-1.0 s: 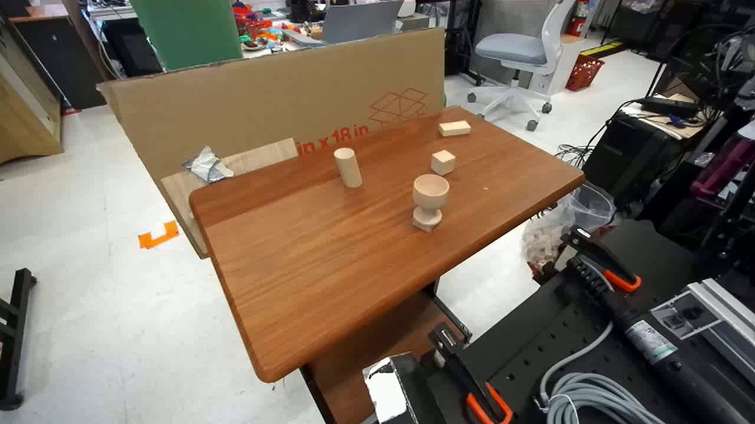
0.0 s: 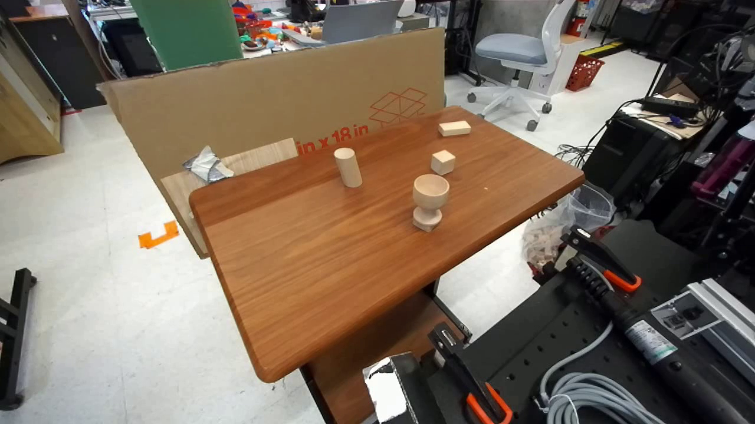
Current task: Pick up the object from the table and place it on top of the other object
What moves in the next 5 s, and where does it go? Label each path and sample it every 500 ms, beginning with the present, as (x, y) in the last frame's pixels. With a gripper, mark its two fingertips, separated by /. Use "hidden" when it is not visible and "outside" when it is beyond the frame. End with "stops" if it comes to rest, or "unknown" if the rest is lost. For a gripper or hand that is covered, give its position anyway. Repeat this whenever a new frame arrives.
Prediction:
wooden cube: (442, 163) (442, 163) (442, 163) (442, 163) (442, 163) (442, 163) (442, 163) (442, 163) (442, 163) (451, 113) (419, 58)
black robot gripper: outside outside outside outside outside (441, 131)/(486, 117) (430, 157)/(473, 141) (424, 167)/(461, 152) (433, 171)/(453, 159) (441, 124)/(461, 112) (406, 71)/(431, 62)

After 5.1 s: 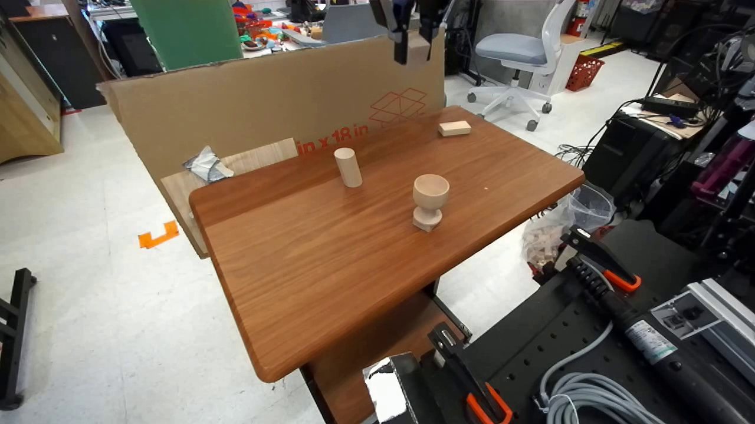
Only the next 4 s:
wooden cube: (414, 51) (383, 71) (355, 91) (350, 112) (347, 128) (345, 138) (345, 141) stops
black robot gripper: (401, 64)/(427, 55) (370, 84)/(396, 77) (342, 105)/(368, 99) (337, 125)/(362, 119) (336, 141)/(359, 135) (337, 146)/(363, 139) (348, 126)/(389, 116) (359, 106)/(416, 92) (367, 92)/(435, 75)

